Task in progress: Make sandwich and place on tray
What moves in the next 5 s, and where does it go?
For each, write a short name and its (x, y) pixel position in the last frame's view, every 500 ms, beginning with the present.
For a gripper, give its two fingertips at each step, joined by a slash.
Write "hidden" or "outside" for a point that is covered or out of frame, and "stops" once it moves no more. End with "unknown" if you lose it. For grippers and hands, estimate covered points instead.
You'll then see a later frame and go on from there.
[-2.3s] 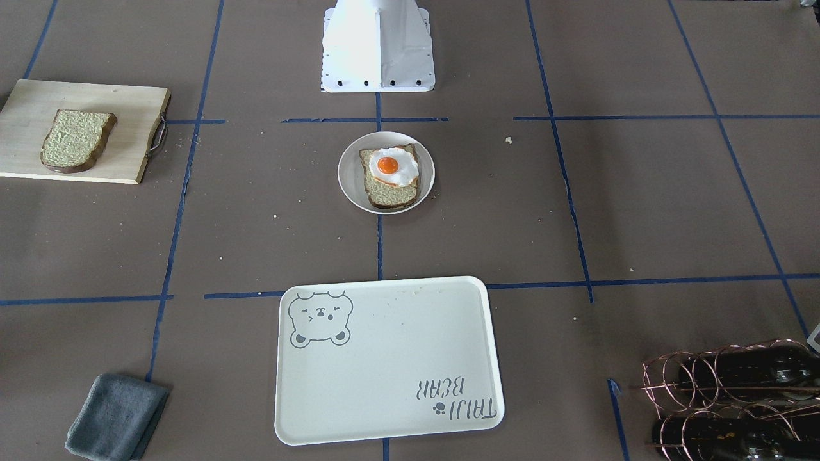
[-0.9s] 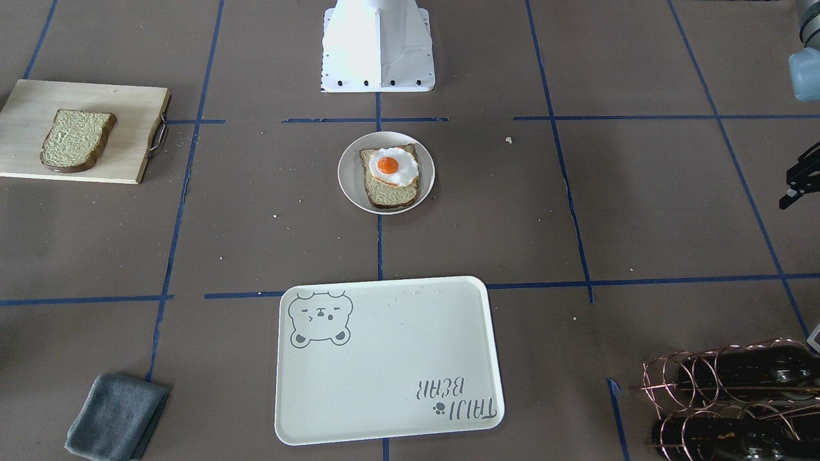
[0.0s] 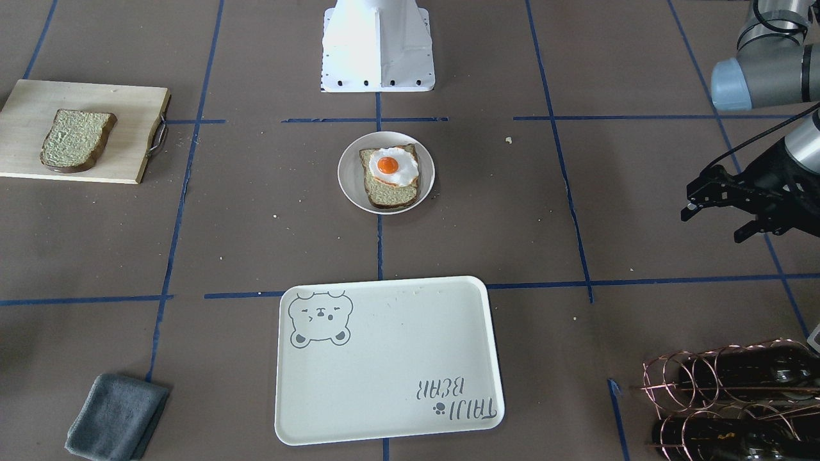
plain bread slice: (77, 140) (77, 140) (77, 140) (77, 140) (77, 140) (77, 140) (74, 140) (76, 139) (88, 137) (184, 143) (289, 151)
robot's left gripper: (733, 238)/(684, 218) (701, 230)/(653, 209) (649, 228)/(604, 211) (637, 228)/(592, 211) stops
robot's right gripper: outside (34, 153)/outside (59, 132)/(18, 133) (60, 131)/(20, 132) (63, 134)/(34, 135) (62, 135)/(40, 136) (61, 136)/(46, 136) (59, 137)/(55, 137) (72, 131)/(69, 131) (129, 142)/(126, 143) (258, 153)/(255, 154)

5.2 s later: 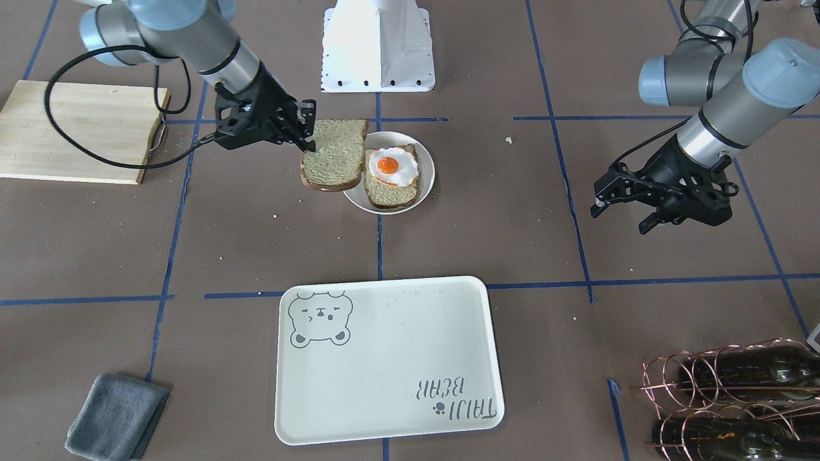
plain bread slice: (334, 154) (357, 159) (380, 163) (393, 167) (393, 168) (393, 168) (393, 168) (393, 168) (393, 168) (389, 168) (384, 169)
robot's left gripper: (638, 230)/(594, 215) (639, 231)/(594, 216) (639, 231)/(594, 216) (637, 231)/(593, 216) (612, 228)/(568, 213) (513, 196)/(473, 188) (461, 180)/(436, 177) (445, 173)/(425, 171) (436, 170)/(421, 168) (428, 169)/(421, 168) (422, 168)/(420, 168)
robot's right gripper: (310, 150)/(306, 151) (361, 160)/(358, 161) (371, 164)/(368, 164) (376, 164)/(364, 166) (368, 164)/(324, 169) (290, 179)/(239, 182) (198, 193)/(142, 200) (159, 196)/(101, 204) (155, 197)/(97, 205) (150, 197)/(92, 205) (135, 201)/(75, 207)

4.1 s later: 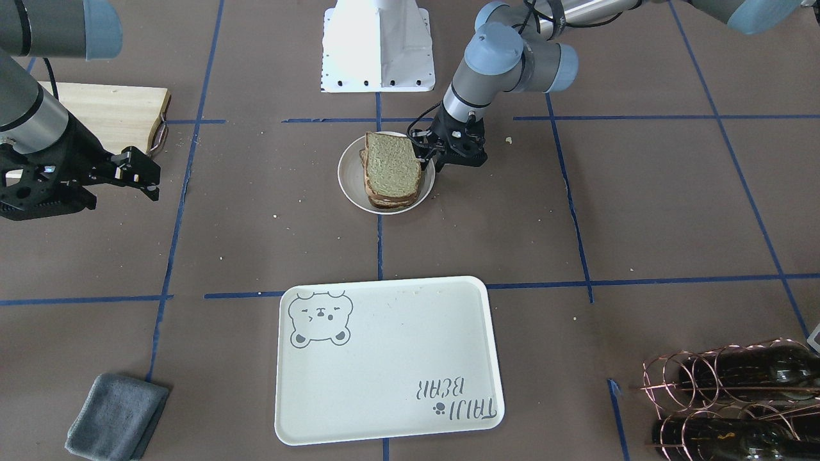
plain bread slice: (393, 168) (388, 168) (384, 169) (379, 176) (377, 246) (378, 300) (383, 329) (389, 358) (390, 366) stops
round white plate: (386, 173) (382, 173) (378, 174) (374, 181) (369, 247) (369, 299) (376, 328) (383, 358) (384, 365) stops
brown-crusted bread slice: (389, 177) (386, 177) (382, 178) (377, 184) (372, 246) (371, 296) (377, 325) (383, 354) (384, 362) stops
robot's left gripper: (435, 170)/(420, 168) (426, 169)/(422, 168) (422, 168)/(420, 168) (429, 183)/(427, 183) (411, 226)/(410, 226) (410, 266)/(409, 267) (414, 302)/(413, 303) (415, 312)/(413, 313) (439, 296)/(421, 314) (490, 268)/(455, 283) (564, 253)/(515, 258)
robot's right gripper: (155, 197)/(97, 205) (150, 197)/(91, 205) (132, 201)/(72, 207) (60, 212)/outside outside outside outside outside outside outside outside

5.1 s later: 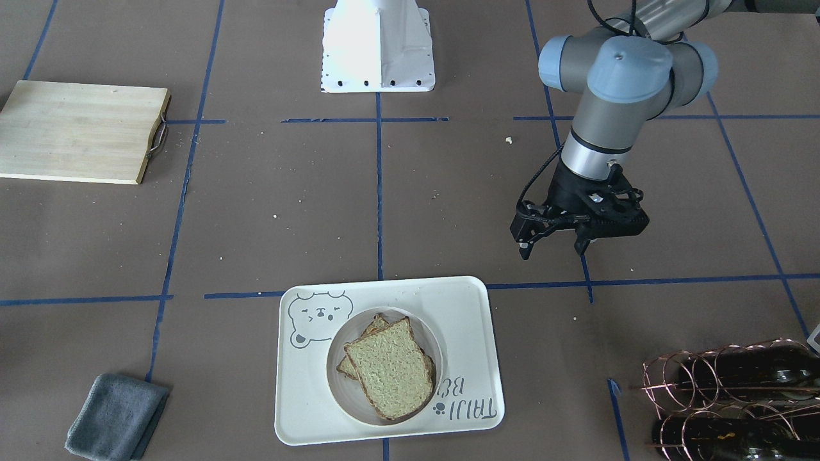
robot's left gripper: (578, 253)/(527, 256) (718, 253)/(657, 242) (802, 239)/(740, 227) outside/(812, 206) outside outside outside stops

